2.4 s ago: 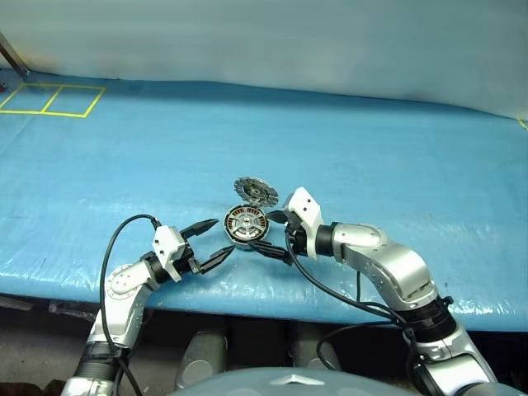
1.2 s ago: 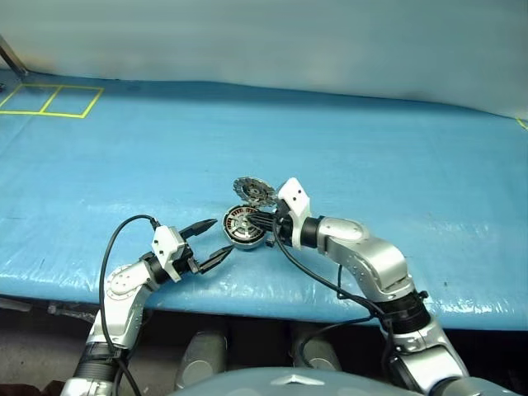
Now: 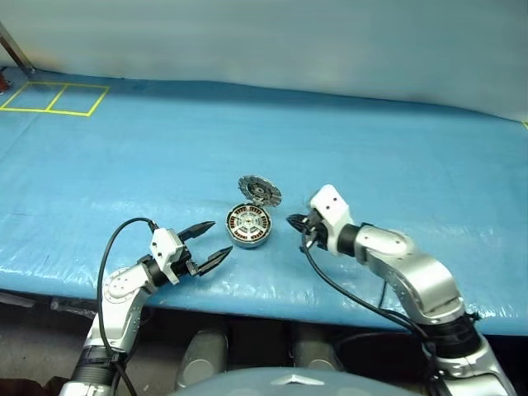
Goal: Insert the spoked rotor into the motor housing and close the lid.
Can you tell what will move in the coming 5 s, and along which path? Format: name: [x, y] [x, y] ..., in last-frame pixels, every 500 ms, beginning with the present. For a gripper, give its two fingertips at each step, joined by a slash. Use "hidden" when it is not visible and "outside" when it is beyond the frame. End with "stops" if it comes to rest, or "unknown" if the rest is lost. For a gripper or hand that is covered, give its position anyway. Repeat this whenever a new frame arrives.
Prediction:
round silver motor housing with hinged lid: [252, 215] [247, 219] [243, 224] stops
left gripper: [215, 222]/[233, 246] [209, 223]/[226, 246] [199, 226]/[218, 248] [200, 222]/[219, 245] [209, 217]/[227, 241] [208, 218]/[227, 241] [208, 220]/[227, 242] [208, 221]/[227, 243] [209, 222]/[227, 242] [210, 222]/[226, 240] [213, 223]/[224, 236]
right gripper: [288, 217]/[285, 219] [277, 215]/[275, 218] [246, 211]/[245, 214] [241, 217]/[235, 225] [243, 215]/[230, 232] [245, 210]/[227, 233] [245, 209]/[228, 231] stops

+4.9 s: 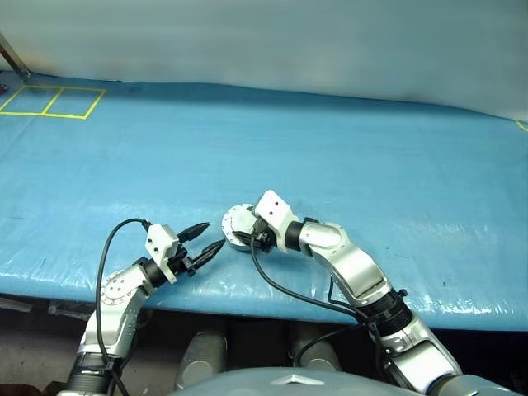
round silver motor housing with hinged lid: [244, 227] [245, 227] [247, 227] [249, 228] [252, 230] [254, 230] [254, 230] [254, 225] [255, 219] [256, 209] [245, 202]
left gripper: [211, 223]/[226, 239] [219, 215]/[223, 220] [226, 216]/[228, 219] [230, 219]/[231, 222] [232, 221]/[233, 223] [232, 221]/[234, 224] [232, 221]/[234, 224] [228, 217]/[231, 220] [222, 213]/[228, 214] [218, 209]/[229, 210] [229, 195]/[231, 203]
right gripper: [249, 209]/[232, 232] [250, 209]/[232, 232] [251, 209]/[234, 232] [253, 210]/[236, 233] [258, 208]/[239, 234] [262, 213]/[244, 231] [264, 232]/[259, 229] [266, 232]/[265, 223] [269, 226]/[268, 217] [271, 216]/[271, 205] [264, 210]/[262, 198]

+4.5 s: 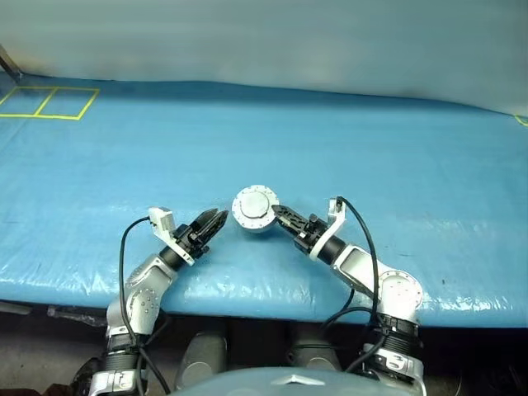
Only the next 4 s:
round silver motor housing with hinged lid: [256, 209] [245, 202] [233, 195] [211, 191] [185, 188] [158, 184] [157, 185] [154, 187] [153, 188]
left gripper: [218, 209]/[229, 210] [229, 195]/[231, 203] [241, 181]/[234, 196] [217, 177]/[213, 192] [188, 172]/[187, 186] [159, 167]/[162, 180] [188, 169]/[199, 190] [223, 179]/[244, 203] [242, 193]/[263, 221]
right gripper: [271, 216]/[271, 205] [264, 210]/[262, 198] [256, 204]/[253, 191] [260, 199]/[257, 188] [266, 195]/[264, 185] [272, 191]/[270, 181] [285, 190]/[277, 189] [303, 191]/[287, 198] [318, 196]/[295, 212]

